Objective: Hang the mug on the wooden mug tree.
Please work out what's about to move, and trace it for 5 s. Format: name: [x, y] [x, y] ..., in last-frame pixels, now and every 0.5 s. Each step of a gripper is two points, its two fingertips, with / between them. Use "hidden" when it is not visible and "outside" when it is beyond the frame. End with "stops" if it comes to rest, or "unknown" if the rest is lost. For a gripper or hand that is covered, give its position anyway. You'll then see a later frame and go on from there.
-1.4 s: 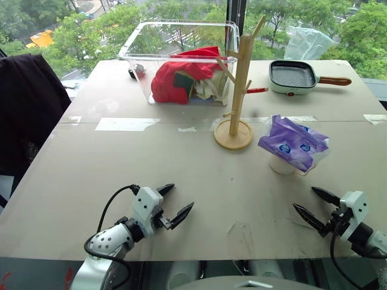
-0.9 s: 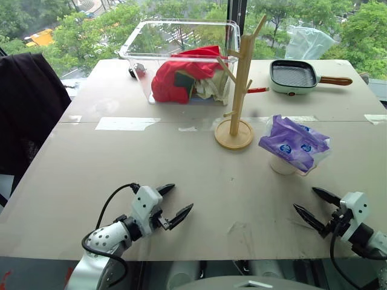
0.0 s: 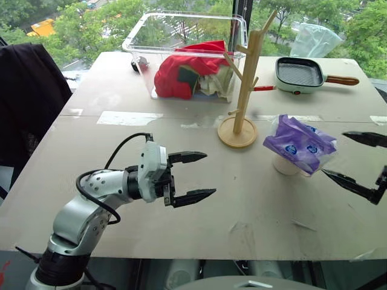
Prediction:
purple tissue pack: [301, 144] [301, 142] [301, 141] [300, 135] [321, 124] [364, 128] [361, 155] stops
left gripper: [207, 155]/[216, 190] [212, 153]/[220, 189] [217, 153]/[225, 189] [221, 149]/[228, 184] [242, 138]/[251, 173] [278, 122]/[291, 157] [281, 132]/[294, 164] [263, 163]/[270, 193] [257, 162]/[265, 191] stops
right gripper: [342, 134]/[320, 169] [316, 130]/[299, 160] [299, 135]/[287, 156] [292, 138]/[283, 148] [316, 133]/[310, 138] [365, 138]/[358, 141] [371, 141]/[369, 145] [331, 178]/[306, 184] [322, 172]/[298, 177] [318, 168]/[303, 169] [312, 163]/[305, 166]

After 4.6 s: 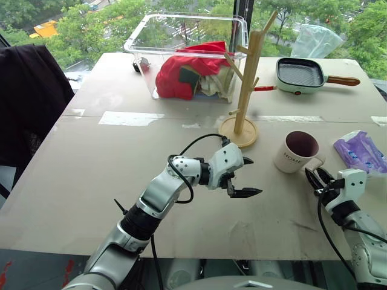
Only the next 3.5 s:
pale pink HOME mug: [298, 152] [299, 153] [294, 161] [286, 145] [283, 118] [271, 108] [256, 112] [257, 114]
left gripper: [254, 162]/[262, 190] [255, 161]/[263, 190] [250, 154]/[261, 181] [235, 139]/[252, 163] [223, 128]/[245, 149] [217, 123]/[243, 143] [213, 130]/[238, 150] [201, 161]/[222, 179]
right gripper: [317, 167]/[305, 168] [310, 163]/[305, 166] [312, 161]/[307, 164] [301, 130]/[298, 133] [291, 94]/[289, 98] [277, 75]/[276, 85] [277, 77]/[271, 109] [309, 128]/[293, 147]

